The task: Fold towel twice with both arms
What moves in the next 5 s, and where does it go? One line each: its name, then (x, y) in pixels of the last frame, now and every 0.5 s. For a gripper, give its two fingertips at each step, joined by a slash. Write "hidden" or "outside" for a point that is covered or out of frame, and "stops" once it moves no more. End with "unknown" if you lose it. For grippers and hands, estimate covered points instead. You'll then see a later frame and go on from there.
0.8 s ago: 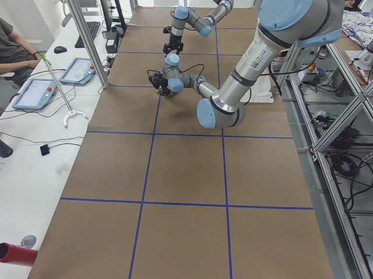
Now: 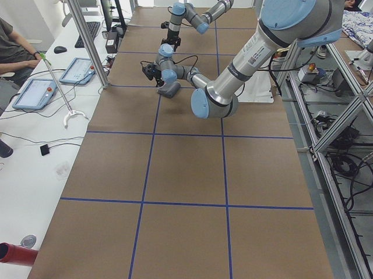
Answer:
robot's left gripper: (156, 87)/(149, 77) (156, 85)/(148, 75) (161, 85)/(153, 76) (157, 87)/(150, 77) (156, 92)/(148, 82) (151, 93)/(144, 83) (148, 91)/(141, 80) (153, 108)/(151, 95) (164, 139)/(169, 126) (170, 159)/(178, 144) (176, 177)/(181, 159)
robot's right gripper: (164, 54)/(174, 53) (165, 54)/(174, 52) (165, 54)/(174, 52) (165, 54)/(175, 53) (166, 55)/(176, 53) (166, 55)/(176, 53) (163, 50)/(172, 48) (163, 39)/(170, 35) (168, 21)/(172, 18) (178, 18)/(177, 14) (181, 14)/(179, 9)

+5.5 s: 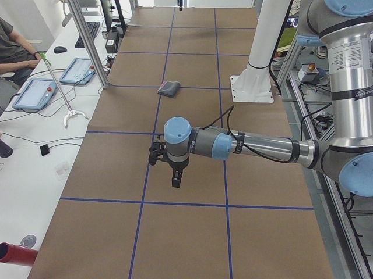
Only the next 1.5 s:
robot's left gripper: (177, 184)/(181, 165) (176, 190)/(179, 171) stops

